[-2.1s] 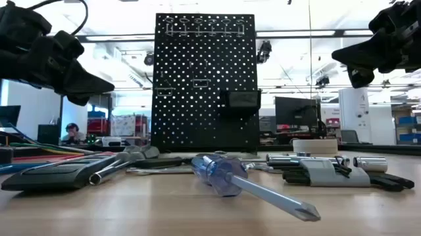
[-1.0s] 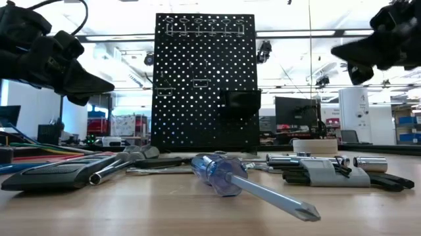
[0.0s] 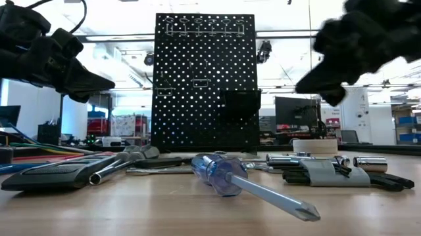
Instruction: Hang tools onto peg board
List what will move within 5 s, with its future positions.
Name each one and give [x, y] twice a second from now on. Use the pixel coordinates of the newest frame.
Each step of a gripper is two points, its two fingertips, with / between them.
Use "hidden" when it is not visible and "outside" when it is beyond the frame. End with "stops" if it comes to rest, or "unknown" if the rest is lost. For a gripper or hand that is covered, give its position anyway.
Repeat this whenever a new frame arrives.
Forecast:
large chrome socket: [370, 164] [370, 164] [370, 164] [370, 164] [370, 164] [370, 164] [370, 164] [370, 164] [370, 164] [372, 164] [331, 134]
chrome socket: [281, 159] [281, 159] [281, 159] [278, 160] [265, 161] [257, 161] stops
robot's left gripper: [113, 86]/[113, 86] [116, 74]/[116, 74] [117, 72]/[117, 72] [119, 79]/[119, 79] [119, 80]/[119, 80] [123, 73]/[123, 73] [124, 76]/[124, 76] [128, 59]/[128, 59] [132, 77]/[132, 77] [138, 84]/[138, 84] [148, 74]/[148, 74]
robot's right gripper: [294, 89]/[293, 92] [271, 122]/[270, 126] [297, 153]/[290, 153] [296, 161]/[293, 161] [284, 138]/[279, 137] [258, 105]/[261, 112] [289, 69]/[288, 78] [368, 109]/[358, 119] [376, 145]/[365, 152] [365, 174]/[358, 175] [329, 145]/[329, 146]

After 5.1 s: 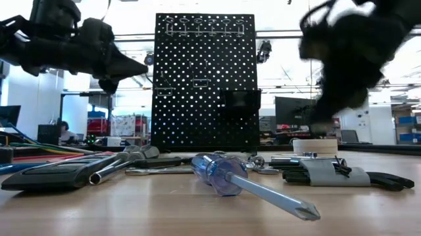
large chrome socket: [321, 126] [259, 76] [243, 81] hidden hidden hidden hidden hidden hidden hidden hidden
chrome socket: [284, 159] [284, 159] [284, 159] [284, 159] [284, 159] [284, 159] [284, 159] [279, 144] [256, 153] stops
robot's left gripper: [147, 69]/[147, 69] [149, 76]/[149, 76] [153, 88]/[153, 88] [154, 103]/[154, 103] [162, 109]/[162, 109] [182, 116]/[182, 116] [183, 111]/[183, 111] [170, 91]/[170, 91] [146, 49]/[146, 49] [132, 53]/[132, 53] [134, 74]/[134, 74]
robot's right gripper: [308, 120]/[308, 122] [247, 64]/[248, 65] [238, 81]/[242, 82] [234, 70]/[239, 74] [254, 106]/[253, 110] [287, 130]/[285, 133] [291, 159]/[289, 159] [284, 150]/[284, 151] [248, 72]/[248, 72] [257, 104]/[259, 105] [263, 132]/[274, 133]

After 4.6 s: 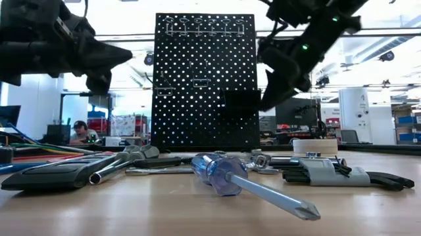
chrome socket: [257, 155] [255, 154] [255, 154] [257, 154] [260, 154] [262, 153] [263, 154] [263, 155] [258, 155] [252, 114] [248, 84]
robot's left gripper: [132, 57]/[132, 57] [133, 79]/[133, 79] [133, 90]/[133, 90] [131, 105]/[131, 105] [131, 105]/[131, 105] [132, 104]/[132, 104] [131, 105]/[131, 105] [130, 115]/[130, 115] [129, 121]/[129, 121] [131, 118]/[131, 118] [144, 99]/[144, 99]
robot's right gripper: [261, 110]/[264, 111] [260, 133]/[271, 135] [244, 145]/[261, 148] [254, 151]/[266, 153] [275, 155]/[276, 155] [286, 147]/[295, 147] [256, 152]/[276, 155] [262, 154]/[271, 154] [261, 154]/[265, 153] [252, 138]/[255, 138] [247, 68]/[250, 68]

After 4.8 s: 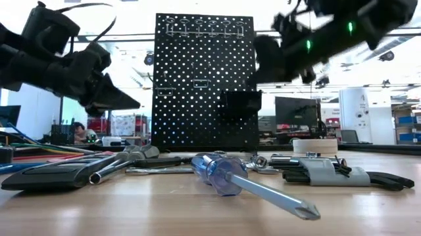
chrome socket: [259, 161] [259, 161] [259, 161] [259, 161] [259, 161] [269, 161] stops
robot's left gripper: [139, 105]/[139, 105] [143, 97]/[143, 97] [146, 90]/[146, 90] [162, 108]/[162, 108] [180, 116]/[180, 116] [172, 113]/[172, 113] [169, 104]/[169, 104] [168, 100]/[168, 100] [160, 86]/[160, 86] stops
robot's right gripper: [248, 81]/[251, 82] [244, 67]/[251, 69] [244, 68]/[255, 72] [279, 100]/[278, 107] [283, 154]/[275, 152] [274, 157]/[271, 156] [285, 160]/[279, 158] [287, 163]/[284, 162] [259, 122]/[258, 122] [233, 76]/[235, 76] [234, 78]/[240, 81]

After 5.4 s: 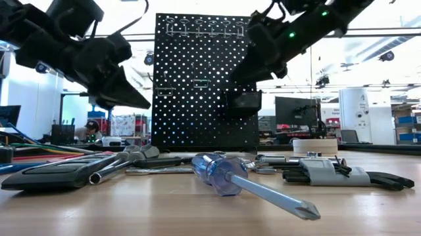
chrome socket: [271, 161] [271, 161] [266, 161] [262, 157] [262, 138] [262, 118] [254, 89] [244, 76] [243, 88] hidden hidden
robot's left gripper: [148, 106]/[148, 106] [148, 107]/[148, 107] [147, 106]/[147, 106] [145, 108]/[145, 108] [144, 109]/[144, 109] [143, 110]/[143, 110] [143, 110]/[143, 110] [143, 109]/[143, 109] [142, 109]/[142, 109] [138, 112]/[138, 112] [138, 112]/[138, 112]
robot's right gripper: [231, 80]/[238, 84] [254, 121]/[253, 126] [265, 161]/[265, 161] [261, 161]/[263, 162] [266, 166]/[268, 166] [269, 148]/[270, 150] [244, 82]/[245, 85] [237, 72]/[240, 73] [237, 80]/[243, 82] [236, 82]/[245, 85] [266, 83]/[267, 91]

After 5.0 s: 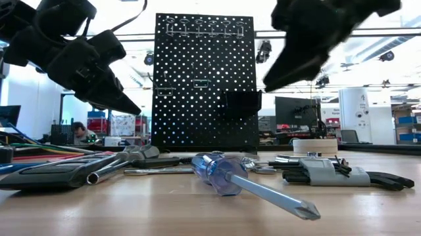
short chrome socket: [314, 157] [314, 157] [313, 157] [298, 142] [273, 115] [252, 93] [245, 85] hidden hidden hidden hidden
robot's left gripper: [138, 112]/[138, 112] [139, 112]/[139, 112] [128, 129]/[128, 129] [133, 126]/[133, 126] [137, 142]/[137, 142] [159, 95]/[159, 95] [189, 26]/[189, 26] [202, 50]/[202, 50] [206, 67]/[206, 67] [215, 78]/[215, 78] [225, 79]/[225, 79]
robot's right gripper: [266, 83]/[267, 91] [315, 112]/[310, 119] [327, 142]/[319, 147] [316, 165]/[311, 165] [305, 157]/[304, 157] [243, 86]/[243, 86] [243, 76]/[244, 77] [239, 78]/[244, 80] [258, 62]/[257, 73] [298, 108]/[292, 117] [323, 165]/[316, 164]

